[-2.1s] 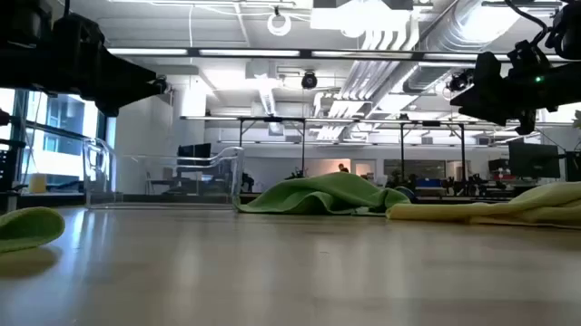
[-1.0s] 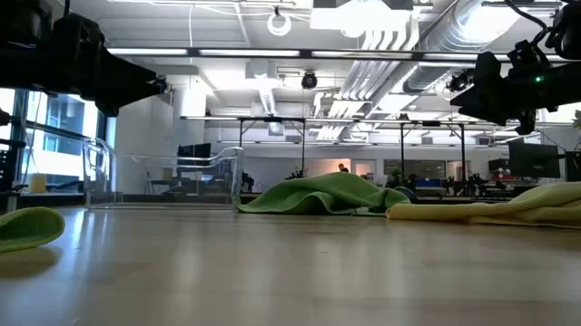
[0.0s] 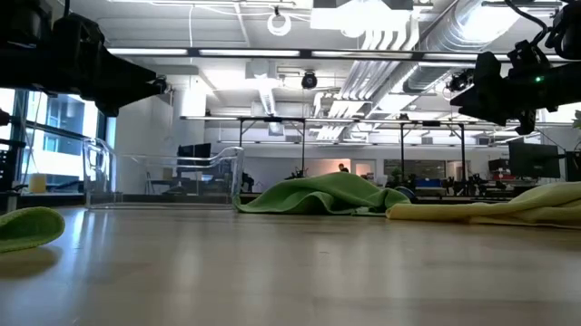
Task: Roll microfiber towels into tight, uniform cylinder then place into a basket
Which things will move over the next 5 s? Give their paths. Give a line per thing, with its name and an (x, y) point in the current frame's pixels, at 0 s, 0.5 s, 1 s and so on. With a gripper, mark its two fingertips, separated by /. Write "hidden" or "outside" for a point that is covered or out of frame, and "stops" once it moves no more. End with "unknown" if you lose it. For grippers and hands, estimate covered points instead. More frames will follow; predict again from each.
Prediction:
robot's left gripper: (159, 77)/(155, 64) (159, 77)/(155, 64) (159, 77)/(155, 64) (159, 73)/(155, 59) (154, 26)/(146, 4) outside outside outside (172, 63)/(166, 2) outside outside

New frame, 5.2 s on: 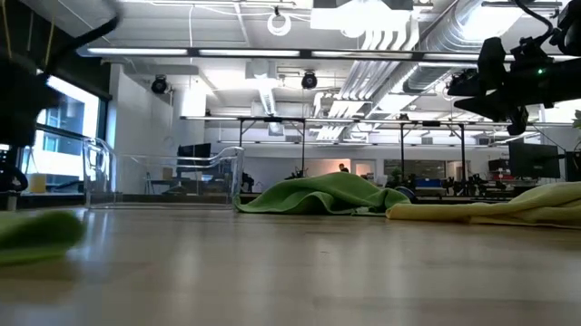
light green microfiber towel: (33, 236) (143, 224) (253, 212) (274, 212) (274, 215) stops
robot's left gripper: outside (211, 192)/(203, 207) (283, 164)/(299, 166) (333, 91)/(353, 79) (293, 104)/(314, 90) (230, 128)/(241, 122) (183, 131)/(186, 123) (104, 100)/(84, 93) (114, 7)/outside outside outside
robot's right gripper: (447, 93)/(453, 103) (447, 93)/(452, 104) (445, 85)/(449, 96) (438, 68)/(440, 78) (402, 61)/(402, 71) (369, 81)/(367, 90) (325, 101)/(325, 109) (310, 148)/(308, 153) (326, 186)/(311, 171) (314, 207)/(304, 186) (310, 204)/(300, 183)

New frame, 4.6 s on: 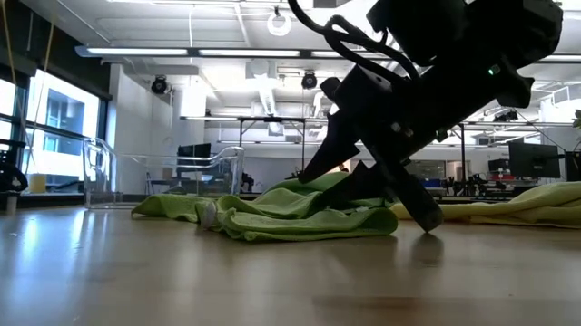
light green microfiber towel: (273, 216) (273, 216) (272, 216) (268, 216) (265, 216) (260, 216) (256, 215) (254, 214) (255, 212) (258, 201) (271, 186)
robot's left gripper: outside outside outside outside outside outside outside outside outside outside (222, 2)/outside
robot's right gripper: (310, 203)/(300, 182) (312, 206)/(302, 184) (310, 212)/(300, 196) (308, 208)/(298, 193) (311, 214)/(299, 196) (287, 211)/(277, 191) (285, 210)/(275, 190) (261, 189)/(257, 170) (272, 195)/(271, 186) (274, 175)/(274, 175) (312, 79)/(312, 79)

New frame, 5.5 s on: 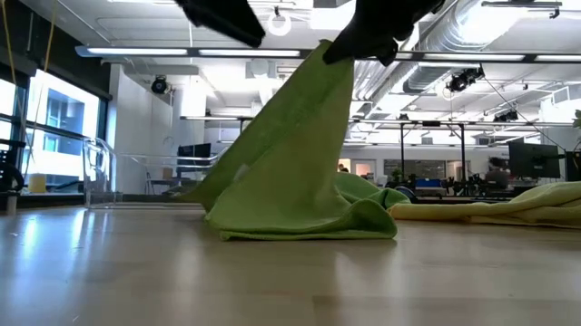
light green microfiber towel: (290, 169) (290, 169) (289, 168) (288, 167) (277, 150) (259, 114) (264, 97) (267, 91) (257, 89) (224, 113) (192, 136)
robot's left gripper: (261, 33)/(266, 24) (244, 118)/(246, 119) (213, 164)/(213, 172) (211, 172)/(211, 177) (223, 126)/(223, 126) (211, 4)/(211, 4) outside outside outside (128, 18)/(128, 18) (30, 83)/(30, 83)
robot's right gripper: (324, 60)/(324, 60) (324, 60)/(324, 60) (324, 60)/(324, 60) (319, 54)/(320, 54) (311, 37)/(311, 37) outside outside outside outside (307, 0)/(307, 0) (305, 47)/(305, 47)

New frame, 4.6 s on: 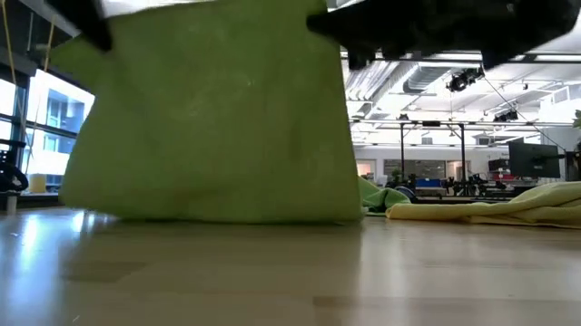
light green microfiber towel: (216, 120) (186, 140) (205, 176) (210, 192) (214, 209) (217, 209) (219, 210) (220, 211) (219, 212) stops
robot's left gripper: (107, 35)/(107, 35) (29, 84)/(29, 84) (114, 121)/(114, 121) (137, 162)/(137, 162) (167, 172)/(167, 172) (173, 173)/(173, 173) (180, 171)/(180, 171) (177, 173)/(177, 173) (179, 174)/(179, 174) (175, 173)/(175, 174) (149, 154)/(147, 161)
robot's right gripper: (308, 21)/(308, 21) (311, 47)/(311, 47) (303, 124)/(303, 124) (311, 163)/(311, 163) (324, 183)/(324, 183) (325, 187)/(325, 187) (326, 188)/(326, 188) (327, 188)/(329, 189) (322, 161)/(330, 168) (330, 200)/(338, 205) (322, 193)/(330, 200)

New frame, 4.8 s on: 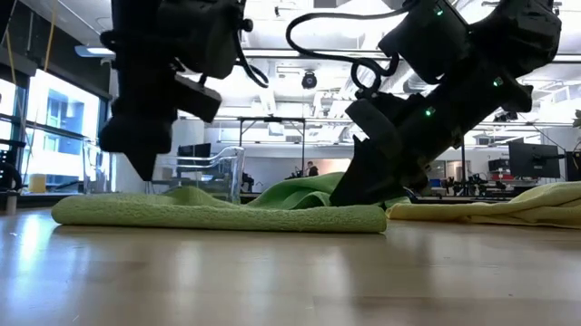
light green microfiber towel: (218, 215) (218, 216) (221, 221) (221, 222) (210, 228) (202, 234) (213, 235) (225, 236) (234, 236) (234, 236) (263, 229)
robot's left gripper: (147, 158)/(146, 166) (179, 179)/(175, 184) (173, 205)/(169, 203) (164, 178)/(155, 180) (115, 206)/(106, 209) (160, 175)/(146, 166) (131, 190)/(108, 190) (160, 228)/(144, 231) (137, 142)/(107, 136) (130, 181)/(98, 185) (157, 178)/(130, 180)
robot's right gripper: (330, 201)/(339, 206) (330, 196)/(337, 205) (342, 210)/(348, 209) (315, 161)/(321, 168) (329, 202)/(337, 203) (307, 169)/(313, 172) (330, 184)/(338, 187) (328, 201)/(334, 196) (318, 113)/(320, 118) (334, 178)/(342, 182) (335, 215)/(341, 210)

